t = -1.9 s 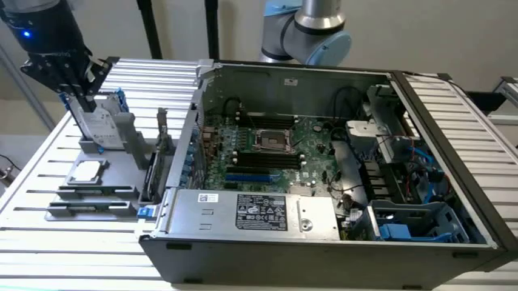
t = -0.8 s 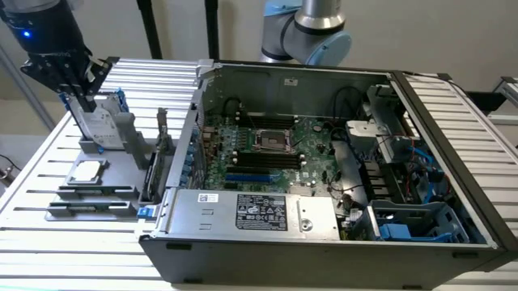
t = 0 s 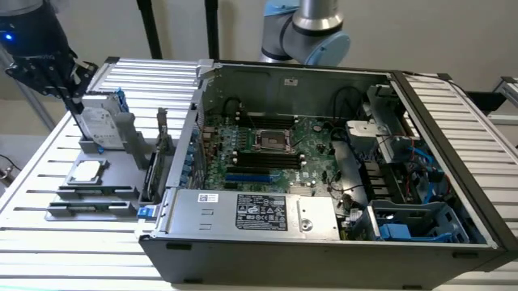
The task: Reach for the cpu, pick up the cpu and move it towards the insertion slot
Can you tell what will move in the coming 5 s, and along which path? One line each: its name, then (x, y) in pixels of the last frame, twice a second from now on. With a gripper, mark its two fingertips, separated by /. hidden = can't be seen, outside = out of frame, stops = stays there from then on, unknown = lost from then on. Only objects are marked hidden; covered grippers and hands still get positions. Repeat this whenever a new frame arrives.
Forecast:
black two-finger gripper: (76, 113)/(81, 112) (68, 117)/(73, 116) (60, 122)/(66, 120) (52, 126)/(58, 124) (45, 127)/(58, 126) (38, 126)/(63, 126) (33, 126)/(68, 126) (34, 128)/(71, 129) (38, 131)/(75, 132) (43, 136)/(80, 137) (45, 141)/(83, 141)

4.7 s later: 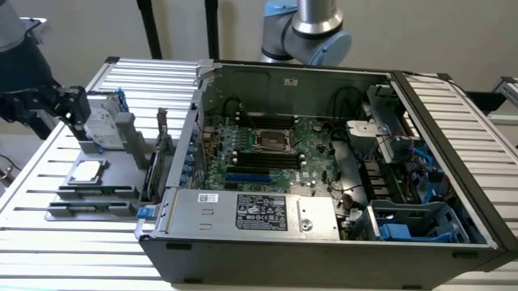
black two-finger gripper: (44, 138)/(82, 139) (46, 142)/(83, 143) (47, 145)/(83, 146) (48, 148)/(83, 149) (49, 150)/(83, 151) (51, 153)/(85, 154) (54, 156)/(88, 157) (56, 159)/(90, 160) (59, 162)/(92, 163) (61, 165)/(94, 165) (63, 167)/(97, 168)

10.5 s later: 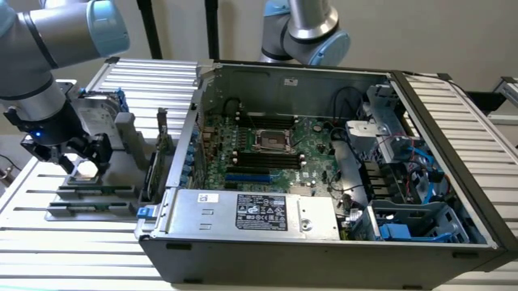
silver square CPU: (87, 171) (87, 171) (86, 169) (84, 167) (79, 158) (74, 151) (72, 143) (75, 136) (80, 129) (88, 121) (99, 115)
black two-finger gripper: (70, 173)/(103, 174) (74, 174)/(100, 174) (75, 172)/(99, 172) (74, 170)/(98, 170) (68, 162)/(93, 162) (63, 155)/(88, 155) (62, 148)/(87, 147) (64, 141)/(90, 140) (67, 133)/(95, 132) (75, 125)/(104, 125) (85, 118)/(115, 118)

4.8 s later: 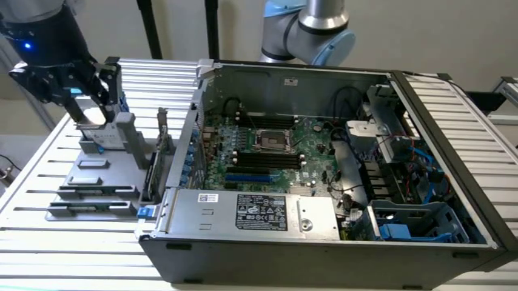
silver square CPU: (94, 117) (107, 111) (120, 105) (132, 101) (144, 97) (158, 96) (173, 96) (190, 96) (203, 97) (215, 98) (228, 99)
black two-finger gripper: (80, 121)/(110, 120) (92, 114)/(123, 114) (104, 108)/(136, 108) (116, 104)/(149, 104) (128, 99)/(161, 100) (142, 99)/(175, 99) (157, 99)/(190, 99) (174, 99)/(207, 99) (186, 100)/(220, 100) (199, 101)/(232, 101) (212, 102)/(245, 102)

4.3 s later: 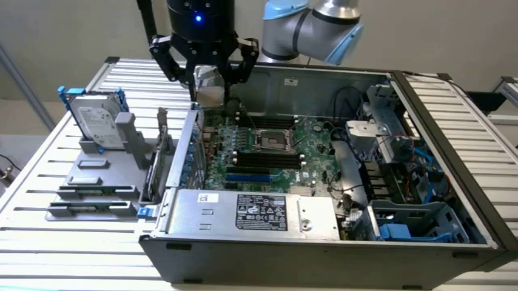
silver square CPU: (210, 97) (223, 99) (234, 99) (244, 97) (253, 96) (262, 94) (270, 91) (274, 87) (278, 84) (279, 82) (281, 79)
black two-finger gripper: (193, 100)/(227, 101) (207, 101)/(240, 102) (218, 101)/(251, 102) (228, 100)/(260, 101) (238, 98)/(269, 99) (248, 97)/(278, 98) (255, 95)/(285, 95) (260, 91)/(289, 91) (264, 87)/(292, 88) (265, 85)/(293, 86) (267, 82)/(295, 83)

